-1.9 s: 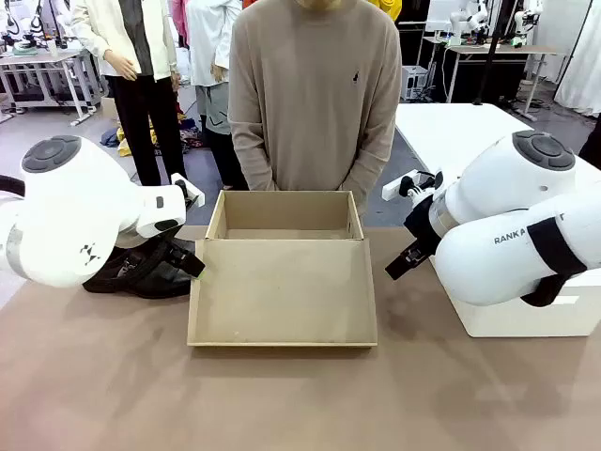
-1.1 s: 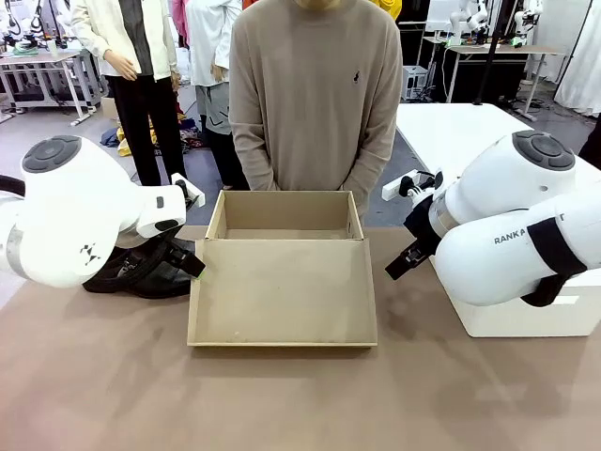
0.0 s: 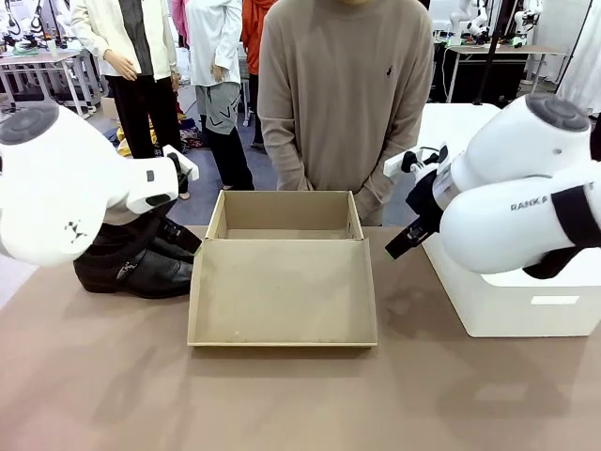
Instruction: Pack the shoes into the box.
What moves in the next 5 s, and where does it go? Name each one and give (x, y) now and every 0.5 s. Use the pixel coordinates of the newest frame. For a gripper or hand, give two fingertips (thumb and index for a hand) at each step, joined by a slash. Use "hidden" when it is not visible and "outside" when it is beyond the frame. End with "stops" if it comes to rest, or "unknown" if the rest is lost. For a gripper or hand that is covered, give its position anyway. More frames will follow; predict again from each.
white tissue paper: (505, 234) (505, 234) (505, 234) (505, 234) (497, 217) (476, 175) (433, 128) (332, 127) (305, 189) (298, 221) (291, 243)
hand on the left: outside outside outside outside outside outside (398, 128)/(408, 164) (301, 134)/(310, 151) (255, 172)/(260, 186) (259, 216)/(258, 235) (271, 258)/(263, 283)
hand on the right: outside (350, 216)/(354, 229) (359, 205)/(361, 219) (394, 187)/(397, 197) (445, 172)/(464, 173) (426, 121)/(442, 120) (415, 69)/(412, 77) (356, 123)/(346, 135) (328, 148)/(322, 150) (327, 153)/(322, 156) (329, 155)/(326, 162)
robot's left gripper: (197, 251)/(165, 233) (189, 226)/(158, 205) (164, 220)/(153, 190) (138, 208)/(140, 176) (133, 189)/(134, 162) (135, 190)/(134, 163) (134, 190)/(134, 163) (132, 190)/(132, 163) (102, 184)/(112, 157) (73, 175)/(94, 148) (69, 174)/(88, 149)
robot's right gripper: (425, 235)/(392, 256) (428, 209)/(398, 233) (445, 194)/(429, 222) (458, 180)/(455, 210) (466, 172)/(467, 201) stops

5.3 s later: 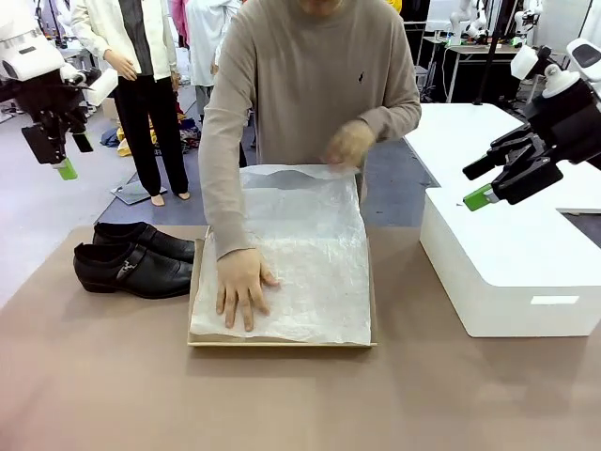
hand on the left: (278, 284)/(267, 313) (277, 257)/(269, 288) (276, 231)/(272, 266) (273, 236)/(267, 272) (259, 237)/(252, 280) (273, 250)/(253, 291) (250, 233)/(233, 254) (227, 188)/(212, 195) (227, 187)/(219, 192) (239, 179)/(230, 182) (270, 197)/(264, 207)
hand on the right: (331, 157)/(328, 166) (280, 160)/(277, 174) (254, 185)/(251, 197) (261, 212)/(265, 233) (283, 179)/(281, 210) (312, 193)/(311, 211) (317, 191)/(314, 208) (322, 189)/(318, 203) (331, 183)/(329, 194) (348, 167)/(355, 176) (398, 221)/(403, 227)
robot's left gripper: (71, 177)/(90, 152) (71, 175)/(89, 150) (74, 174)/(91, 149) (87, 183)/(102, 159) (107, 190)/(122, 170) (110, 193)/(124, 174) (110, 193)/(125, 174) (112, 195)/(126, 175) (121, 210)/(132, 190) (120, 215)/(131, 195) (123, 218)/(134, 199)

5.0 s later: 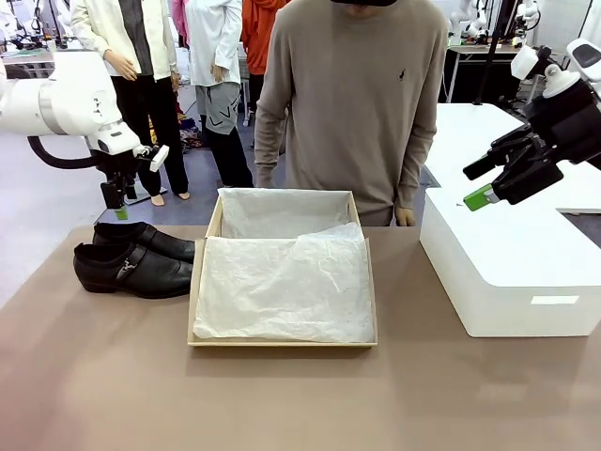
black leather shoe: (148, 244) (148, 244) (148, 244) (148, 244) (148, 244) (148, 244) (148, 245) (147, 245) (138, 226) (137, 201) (139, 175)
hand on the left: (270, 197)/(264, 207) (285, 195)/(280, 206) outside outside outside outside outside outside outside outside outside
robot's left gripper: (123, 218)/(134, 199) (122, 226)/(134, 208) (123, 230)/(134, 212) (123, 236)/(134, 219) (124, 240)/(136, 223) (128, 244)/(139, 229) (131, 245)/(136, 238) (133, 241)/(133, 240) (127, 225)/(127, 224) (109, 189)/(109, 188) (109, 164)/(109, 163)

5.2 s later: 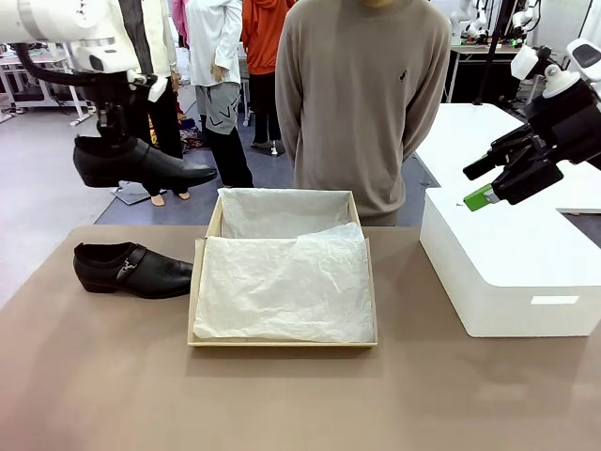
black leather shoe: (139, 164) (178, 169) (190, 174) (194, 176) (226, 181) (259, 187) (269, 194) (276, 200) (280, 207) (280, 214) (280, 220)
robot's left gripper: (122, 158)/(123, 158) (162, 160)/(162, 159) (172, 167)/(172, 166) (174, 168)/(174, 167) (205, 170)/(205, 169) (240, 180)/(240, 180) (251, 187)/(251, 186) (257, 191)/(257, 190) (259, 199)/(259, 198) (261, 205)/(261, 204) (261, 214)/(261, 213)

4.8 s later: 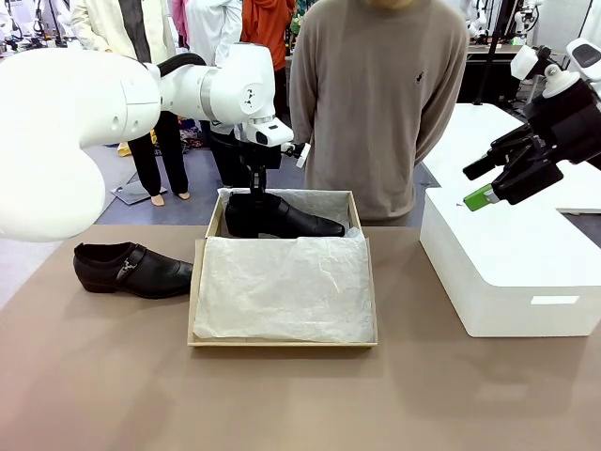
black leather shoe: (281, 218) (280, 224) (278, 230) (278, 231) (278, 231) (278, 231) (278, 231) (278, 231) (278, 231) (278, 230) (283, 223)
hand on the left: outside outside outside outside outside outside outside outside (278, 190)/(270, 200) (258, 205)/(251, 216) (265, 208)/(260, 231)
hand on the right: outside outside outside outside outside outside outside outside (390, 213)/(394, 222) (331, 162)/(331, 176) (307, 203)/(301, 220)
robot's left gripper: (261, 211)/(262, 210) (260, 216)/(261, 215) (260, 217)/(261, 211) (249, 196)/(251, 181) (233, 186)/(233, 170) (242, 188)/(243, 172) (234, 182)/(237, 165) (183, 172)/(192, 154) (139, 193)/(151, 172) (136, 204)/(148, 183) (135, 202)/(148, 181)

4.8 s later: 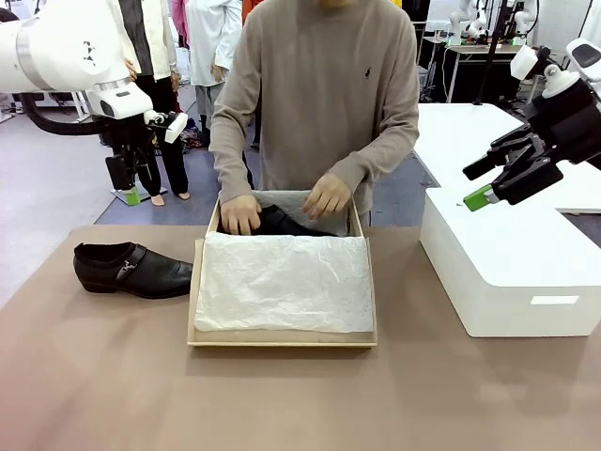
black leather shoe: (279, 228) (288, 219) stops
hand on the left: (260, 210)/(256, 228) (266, 200)/(258, 224) (243, 181)/(231, 192) (229, 180)/(218, 198) (231, 165)/(233, 177) (254, 207)/(258, 219) (273, 221)/(265, 235) (281, 208)/(267, 217) (298, 177)/(288, 186) (292, 192)/(285, 202) outside
hand on the right: (308, 196)/(303, 210) (305, 211)/(299, 230) (306, 203)/(303, 218) (322, 162)/(337, 171) (328, 184)/(333, 195) (319, 182)/(313, 208) (294, 223)/(299, 236) (331, 204)/(341, 214) (384, 178)/(389, 189) (390, 218)/(393, 226) outside
robot's left gripper: (135, 202)/(148, 181) (135, 202)/(148, 181) (129, 201)/(141, 180) (105, 206)/(118, 183) (105, 226)/(117, 203) (106, 230)/(119, 208) (107, 232)/(120, 209) (109, 245)/(122, 224) (108, 248)/(121, 229) (107, 250)/(120, 231) (109, 255)/(120, 235)

